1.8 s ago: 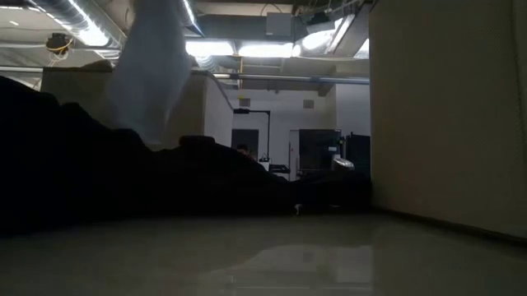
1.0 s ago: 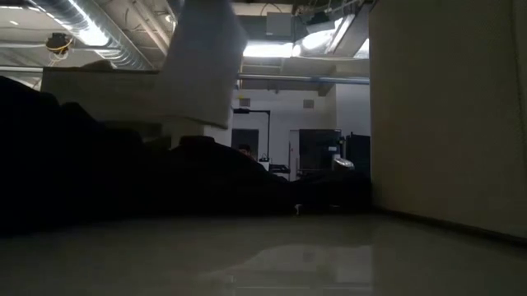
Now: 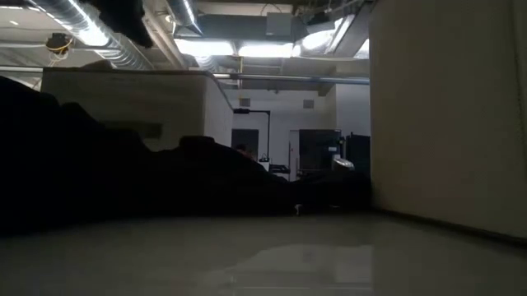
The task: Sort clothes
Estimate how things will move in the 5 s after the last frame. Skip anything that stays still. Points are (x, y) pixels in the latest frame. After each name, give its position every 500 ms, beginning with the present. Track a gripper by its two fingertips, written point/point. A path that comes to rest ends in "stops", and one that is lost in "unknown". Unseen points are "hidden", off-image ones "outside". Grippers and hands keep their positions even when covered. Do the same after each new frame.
white sock: hidden hidden hidden hidden (182, 89) (184, 74) (186, 59) (189, 58) (271, 29) hidden hidden
left gripper: (151, 46)/(117, 31) (144, 122)/(113, 121) (140, 162)/(118, 164) (151, 118)/(139, 122) (171, 36)/(167, 42) outside outside outside outside (155, 36)/(151, 40) (113, 107)/(100, 110)

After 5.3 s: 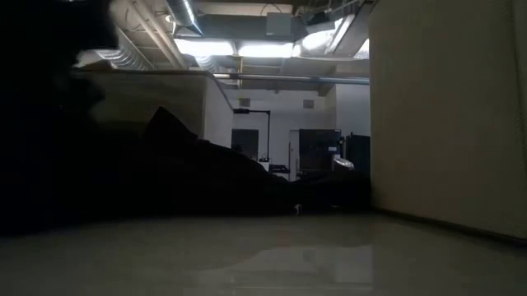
large black garment: (140, 169) (133, 179) (132, 181) (132, 181) (132, 181) (152, 174) (149, 171) (146, 164) (145, 136) (161, 87) (210, 39)
left gripper: (66, 156)/(45, 158) (21, 134)/(10, 137) (31, 87)/(8, 103) (54, 33)/(15, 66) (67, 53)/(16, 97) (70, 164)/(37, 173) (65, 155)/(46, 161) (63, 136)/(55, 140) (65, 85)/(58, 90) (69, 56)/(57, 69) (100, 30)/(64, 75)
right gripper: outside outside outside outside (175, 35)/(189, 41) (169, 156)/(202, 169) (176, 168)/(195, 175) (183, 165)/(191, 168) (195, 95)/(202, 98) (211, 13)/(218, 16) outside

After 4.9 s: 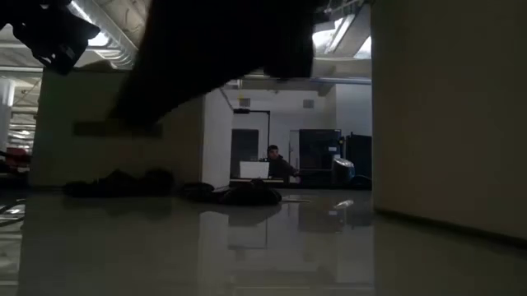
black patterned sock: (232, 194) (232, 194) (232, 194) (232, 194) (232, 194) (232, 194) (232, 194) (232, 194) (232, 194) (234, 195) (231, 150)
left gripper: (100, 30)/(64, 75) (101, 31)/(64, 76) (102, 34)/(65, 77) (107, 38)/(66, 78) (111, 42)/(68, 78) (113, 46)/(69, 80) (111, 49)/(68, 82) (110, 52)/(67, 83) (110, 54)/(66, 85) stops
right gripper: outside outside outside outside outside outside outside outside (232, 134)/(238, 138) (234, 197)/(246, 200) (235, 143)/(245, 146)

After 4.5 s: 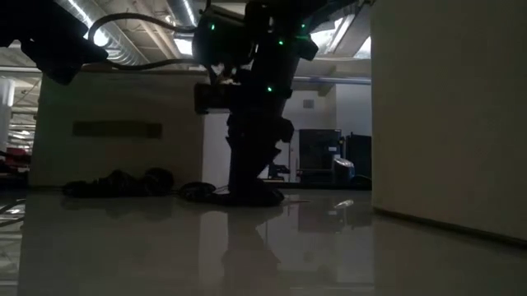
black patterned sock: (234, 195) (231, 150) (228, 104) hidden hidden hidden hidden hidden hidden hidden hidden
left gripper: (108, 54)/(65, 85) (109, 56)/(66, 85) (110, 58)/(67, 86) (110, 58)/(67, 86) (110, 58)/(67, 86) (110, 58)/(67, 86) (110, 58)/(67, 86) (102, 71)/(61, 92) (82, 90)/(60, 109) (68, 90)/(70, 122) (69, 90)/(70, 122)
right gripper: (234, 197)/(246, 200) (235, 143)/(245, 146) (237, 88)/(244, 91) outside outside outside outside outside (171, 118)/(182, 121) (151, 171)/(169, 170) (157, 168)/(168, 172)

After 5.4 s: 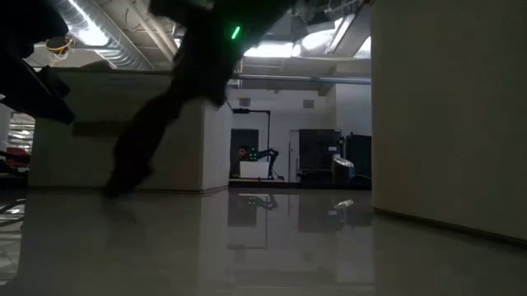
black patterned sock: (142, 141) (219, 8) hidden hidden hidden hidden hidden hidden hidden hidden hidden
left gripper: (69, 90)/(72, 122) (70, 89)/(75, 119) (71, 87)/(80, 118) (72, 85)/(85, 115) (91, 90)/(76, 110) (126, 90)/(76, 102) (167, 68)/(133, 94) (175, 76)/(140, 108) (161, 63)/(125, 99) (151, 60)/(116, 98) (139, 68)/(108, 106)

